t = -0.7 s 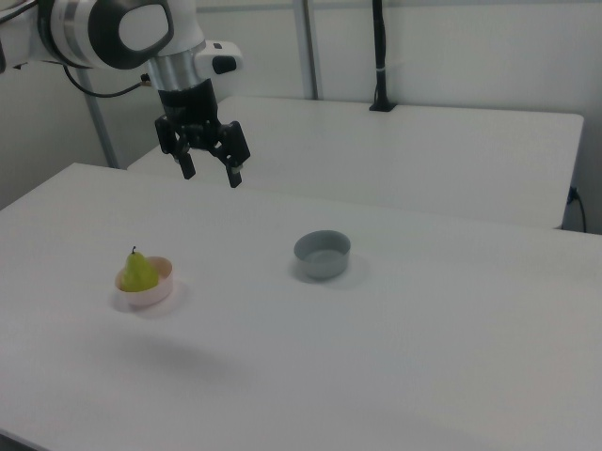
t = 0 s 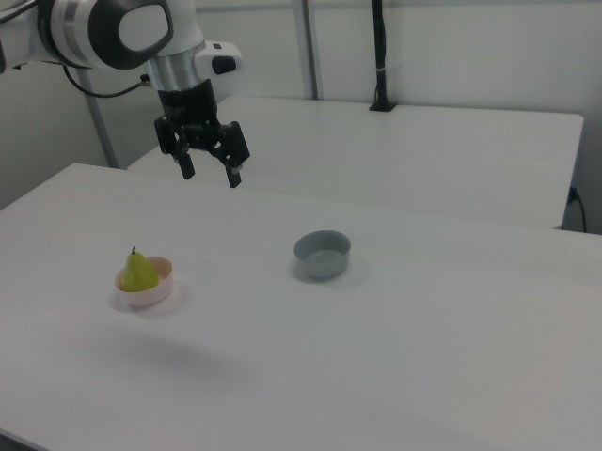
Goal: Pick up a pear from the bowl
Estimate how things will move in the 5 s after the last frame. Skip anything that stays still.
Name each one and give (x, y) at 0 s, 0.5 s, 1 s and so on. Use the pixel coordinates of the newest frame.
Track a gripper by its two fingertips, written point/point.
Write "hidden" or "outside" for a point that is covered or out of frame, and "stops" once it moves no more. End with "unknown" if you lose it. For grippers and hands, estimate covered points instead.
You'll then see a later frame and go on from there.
green pear: (139, 275) (139, 275) (139, 275) (139, 275) (139, 275) (139, 275) (139, 275) (140, 273) (152, 242) (164, 210) (218, 219)
gripper: (236, 185)/(193, 178) (236, 185)/(192, 180) (205, 175)/(156, 178) (158, 191)/(112, 193) (150, 228)/(108, 227) (153, 257)/(113, 255) (151, 271)/(123, 271) (149, 270)/(126, 270) (152, 242)/(130, 242) (169, 204)/(146, 203) (228, 207)/(202, 206)

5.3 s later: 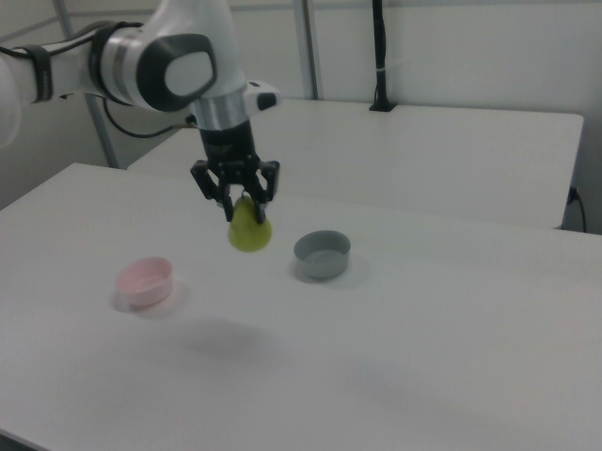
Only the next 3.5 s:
green pear: (249, 226) (268, 263) (286, 300) (295, 316) stops
gripper: (261, 221)/(234, 220) (307, 267)/(280, 265) (308, 305)/(283, 301) (315, 312)/(281, 305) (323, 277)/(278, 269) (275, 216)/(233, 204) (237, 187)/(197, 174) (237, 183)/(194, 173)

